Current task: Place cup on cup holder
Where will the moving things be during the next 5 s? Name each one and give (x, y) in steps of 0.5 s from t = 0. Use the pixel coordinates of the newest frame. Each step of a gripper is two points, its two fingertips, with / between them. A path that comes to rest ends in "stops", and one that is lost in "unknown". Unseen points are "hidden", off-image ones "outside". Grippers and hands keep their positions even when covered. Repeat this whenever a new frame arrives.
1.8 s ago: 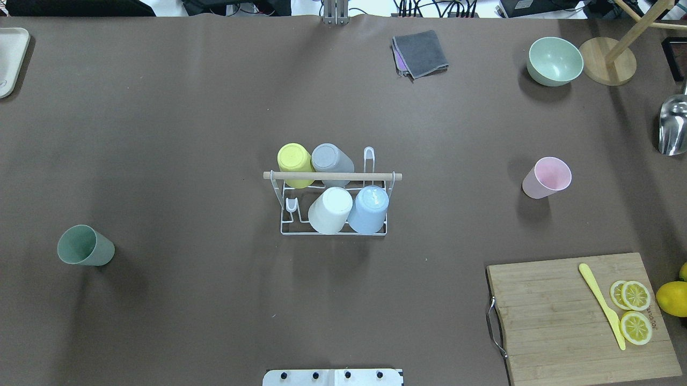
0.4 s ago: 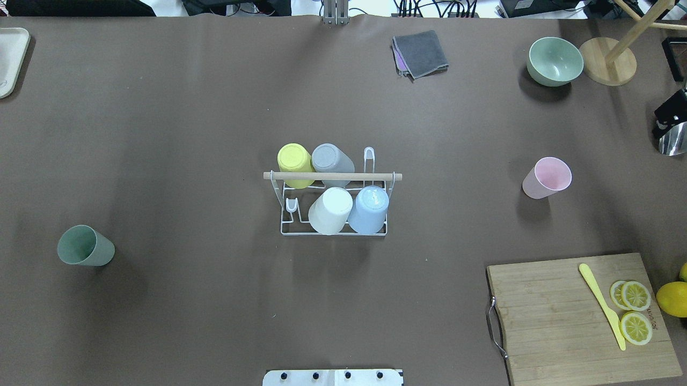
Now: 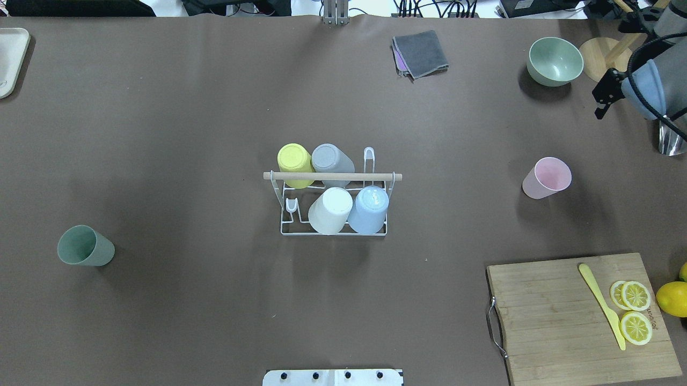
robot's left gripper: outside outside outside outside (2, 92)/(50, 84) (41, 118)/(87, 110) (44, 154)/(92, 149) (48, 180)/(96, 177) (55, 198)/(100, 195) (59, 214)/(104, 209) (68, 226)/(112, 220)
robot's right gripper: (600, 117)/(644, 116) (556, 122)/(598, 120) (541, 135)/(581, 131) (537, 150)/(575, 148) (531, 154)/(569, 154) (531, 158)/(570, 158) (526, 159)/(564, 159) (521, 164)/(558, 163) (518, 166)/(555, 166) stops

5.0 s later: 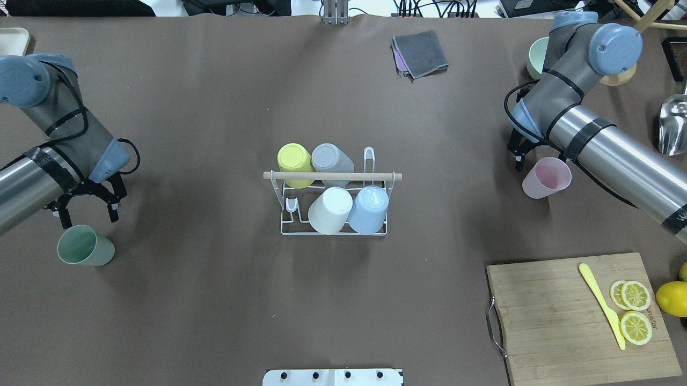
green cup: (86, 246) (86, 246) (85, 246) (85, 248) (87, 249) (89, 250) (78, 221) (54, 142) (34, 69) (46, 35) (62, 3)
pink cup: (547, 177) (547, 177) (547, 177) (547, 177) (548, 178) (547, 176) (545, 157) (523, 124) (503, 104) (506, 89) (510, 73)
robot's left gripper: (68, 225)/(112, 220) (71, 236)/(114, 231) (62, 249)/(106, 244) (68, 256)/(110, 252) (78, 261)/(110, 257) (83, 259)/(115, 254) (70, 222)/(100, 214) (57, 160)/(82, 146) (40, 83)/(62, 68) (31, 29)/(50, 20) outside
robot's right gripper: (520, 171)/(557, 171) (520, 175)/(557, 174) (520, 179)/(556, 179) (522, 182)/(555, 183) (525, 186)/(553, 186) (523, 180)/(550, 181) (519, 156)/(543, 154) (502, 125)/(521, 124) (480, 108)/(493, 108) (485, 91)/(482, 91) (502, 73)/(485, 64)

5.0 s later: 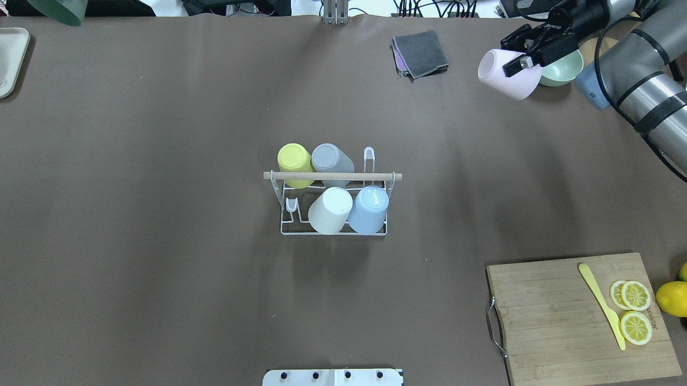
green cup: (58, 3) (118, 0) hidden (237, 62) (250, 105) (264, 153) (275, 167) (285, 176) (286, 179) (289, 204) (291, 216)
pink cup: (510, 74) (508, 60) (485, 70) (435, 99) (409, 111) (386, 121) (376, 133) (369, 146) (366, 158) stops
robot's left gripper: outside outside outside (232, 37)/(250, 50) (249, 95)/(272, 111) (259, 144)/(284, 158) (273, 153)/(298, 168) (280, 161)/(304, 177) (280, 163)/(304, 178) (278, 162)/(304, 179) (269, 156)/(305, 179)
robot's right gripper: (502, 74)/(485, 66) (507, 63)/(487, 43) (473, 87)/(458, 59) (431, 114)/(418, 83) (407, 116)/(395, 83) (382, 139)/(369, 106) (372, 154)/(359, 123) (368, 162)/(355, 130) (374, 164)/(358, 125) (382, 142)/(364, 98) (385, 96)/(367, 58)

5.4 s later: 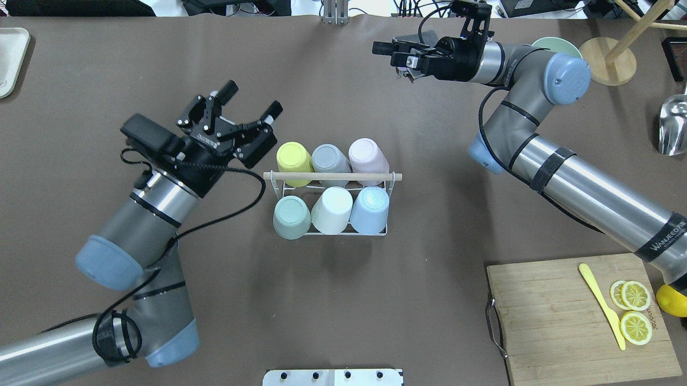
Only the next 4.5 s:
robot's left gripper: (239, 94)/(280, 115) outside/(205, 6) outside outside/(49, 44) outside outside outside outside stops
robot's right gripper: (388, 61)/(372, 49) (396, 35)/(389, 59) (409, 69)/(419, 107) (441, 114)/(465, 145) (488, 152)/(524, 168) (535, 154)/(575, 153) (557, 152)/(595, 148) (589, 169)/(628, 164) (647, 175)/(683, 171) outside

